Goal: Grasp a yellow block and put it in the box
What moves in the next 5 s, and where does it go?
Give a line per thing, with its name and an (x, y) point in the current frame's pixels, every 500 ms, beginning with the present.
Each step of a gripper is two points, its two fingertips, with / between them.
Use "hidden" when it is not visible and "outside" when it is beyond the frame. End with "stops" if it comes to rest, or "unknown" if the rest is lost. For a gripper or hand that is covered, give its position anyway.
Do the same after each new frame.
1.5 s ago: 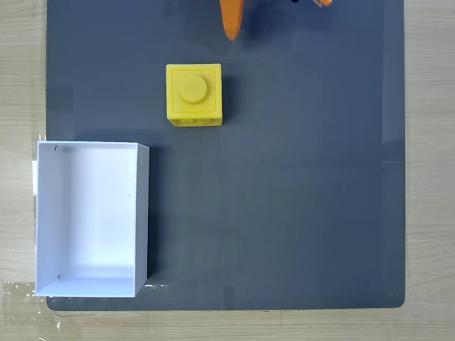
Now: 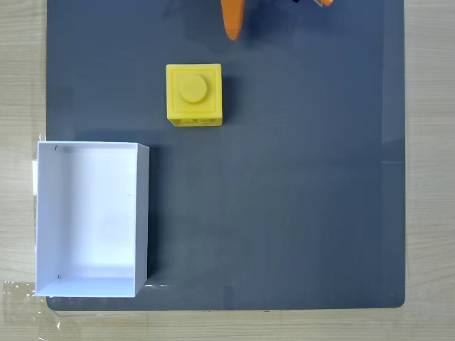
yellow block: (194, 95) (194, 95) (194, 95) (194, 95) (194, 95) (194, 95) (194, 136) (194, 204) (58, 271) (53, 267) (79, 249)
gripper: (234, 38)/(234, 40) (236, 55)/(237, 57) (264, 101)/(265, 104) (200, 52)/(208, 71) (182, 41)/(204, 120) (195, 56)/(218, 123) (194, 72)/(206, 107) (201, 161)/(208, 205) (27, 252)/outside (66, 244)/(48, 287) (92, 229)/(81, 267)

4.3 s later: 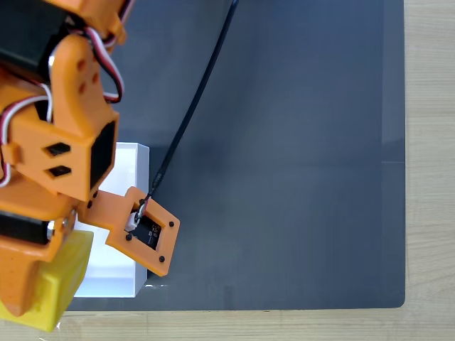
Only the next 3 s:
yellow block: (43, 274) (69, 256) (88, 242) (97, 244) (102, 249) stops
gripper: (52, 247)/(31, 293) (84, 234)/(71, 274) (99, 219)/(91, 256) (98, 218)/(86, 275) (76, 195)/(57, 235) (180, 68)/(180, 70) (224, 44)/(224, 45)

